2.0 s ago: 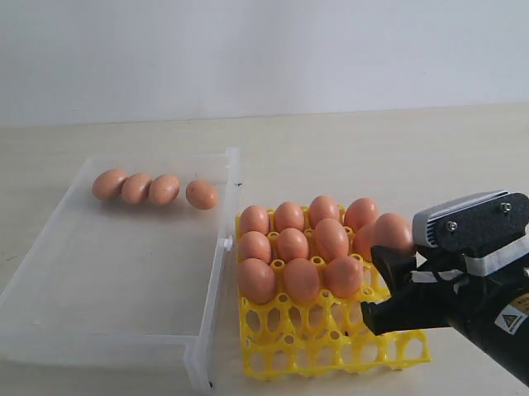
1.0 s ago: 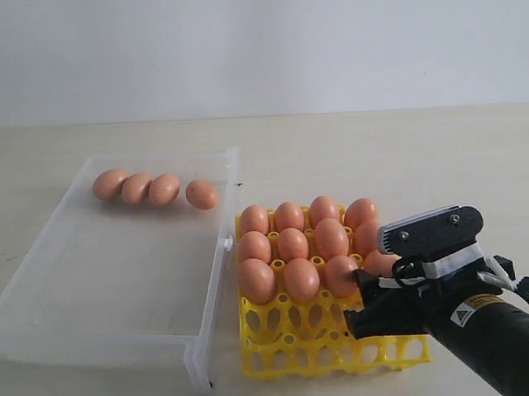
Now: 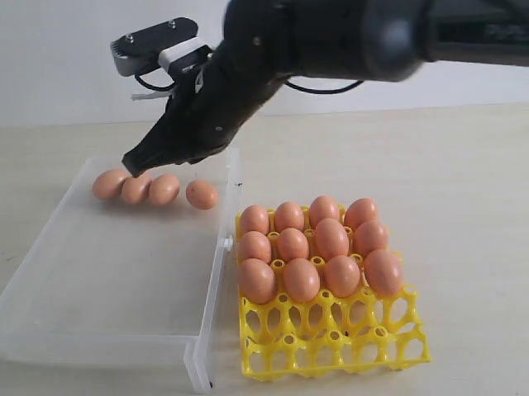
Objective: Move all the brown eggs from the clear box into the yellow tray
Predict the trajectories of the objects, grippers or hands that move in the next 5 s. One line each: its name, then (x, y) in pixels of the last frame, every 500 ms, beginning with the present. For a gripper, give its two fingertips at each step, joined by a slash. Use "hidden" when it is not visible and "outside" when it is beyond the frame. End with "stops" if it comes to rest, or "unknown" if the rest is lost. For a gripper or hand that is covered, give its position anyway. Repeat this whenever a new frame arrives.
brown egg: (202, 194) (202, 194) (202, 194) (199, 187) (187, 148) (208, 147) (281, 216) (272, 293) (263, 316) (263, 321) (264, 323)
robot's right gripper: (177, 156)/(178, 155) (171, 181)/(206, 162) (184, 191)/(217, 173) (183, 197)/(209, 184) (156, 116)/(186, 103) (175, 127)/(209, 109) (270, 222)/(304, 200) (246, 300)/(275, 273) (239, 325)/(267, 297) (227, 308)/(267, 273) (245, 185)/(246, 185)

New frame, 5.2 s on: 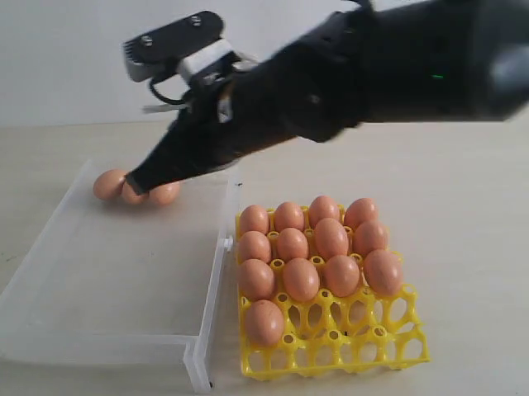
brown egg: (136, 188) (136, 188) (132, 192) (131, 194) (134, 195) (133, 195) (132, 197) (129, 164) (137, 151) (197, 170) (307, 231)
brown egg: (164, 190) (164, 190) (161, 192) (158, 200) (157, 207) (152, 206) (150, 211) (137, 219) (102, 229) (85, 232) (83, 232)
robot's right gripper: (177, 156)/(180, 154) (124, 150)/(168, 152) (150, 182)/(189, 184) (150, 185)/(165, 186) (140, 174)/(181, 170) (118, 175)/(160, 175) (115, 192)/(157, 191) (118, 175)/(156, 170) (124, 152)/(160, 130) (167, 183)/(207, 153) (301, 273)/(338, 233)

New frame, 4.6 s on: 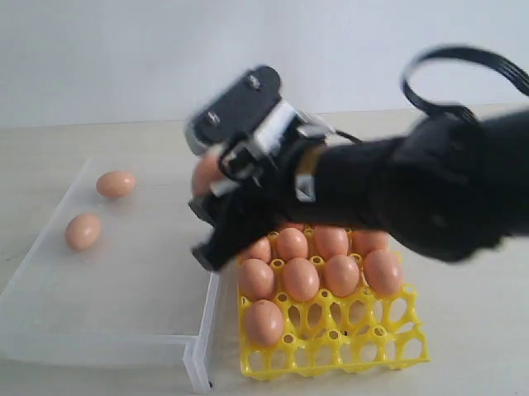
brown egg: (212, 174) (331, 246) (324, 275) (315, 294) (310, 309) (311, 311) stops
robot's right gripper: (195, 209)/(232, 173) (312, 278)/(349, 240) (312, 312)/(348, 275) (297, 325)/(331, 286) (293, 337)/(326, 298) (293, 346)/(332, 300) (307, 317)/(330, 289) (263, 219)/(263, 219) (72, 177)/(119, 173) (60, 224)/(105, 222) (56, 211)/(106, 209)

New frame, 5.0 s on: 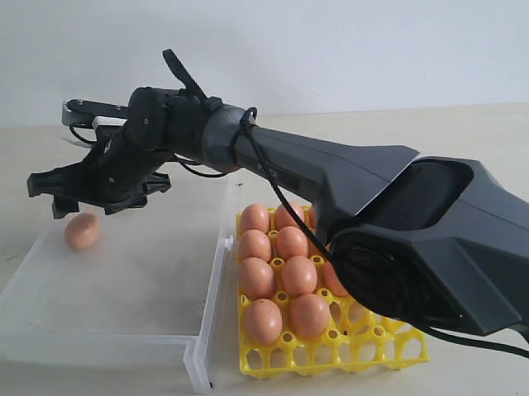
brown egg: (83, 232) (83, 233) (100, 196) (132, 170) (234, 208) (337, 246) (353, 292) (346, 311) stops
robot's right gripper: (56, 211)/(106, 209) (63, 228)/(110, 226) (63, 231)/(102, 227) (105, 165)/(142, 150) (241, 197)/(276, 168) (335, 259)/(374, 234) (330, 313)/(365, 285) (333, 314)/(369, 283) (197, 154)/(198, 154) (84, 182)/(108, 139) (86, 203)/(107, 161)

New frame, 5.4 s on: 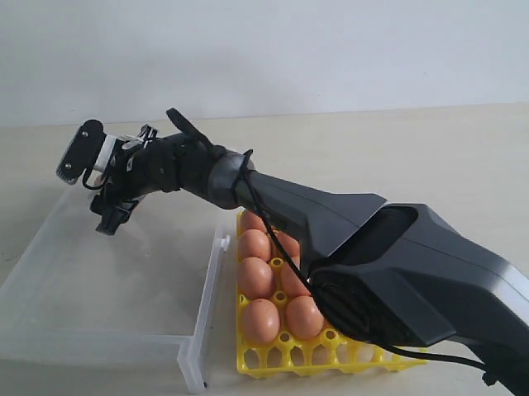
brown egg: hidden (108, 181) hidden hidden (172, 78) (253, 158) (328, 263) (405, 275) (409, 281) (396, 294) (392, 313)
robot's right gripper: (100, 206)/(120, 165) (105, 203)/(121, 171) (105, 200)/(120, 175) (124, 171)/(141, 145) (142, 78)/(170, 52) (239, 178)/(266, 148) (323, 291)/(355, 261) (404, 298)/(443, 279) (390, 296)/(428, 279) (384, 310)/(421, 292) (383, 288)/(424, 267)

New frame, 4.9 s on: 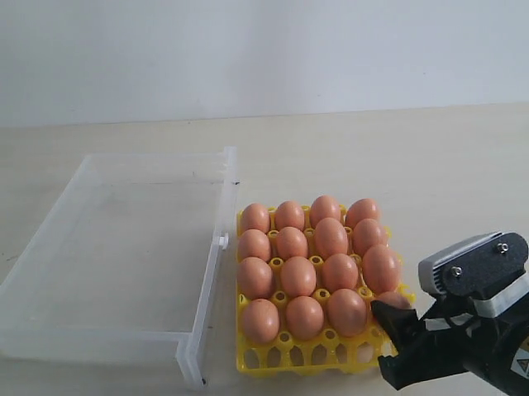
robot's right gripper: (374, 310)/(426, 284) (474, 206)/(475, 206) (493, 179)/(493, 179) (497, 180)/(497, 180) outside outside outside outside outside outside outside

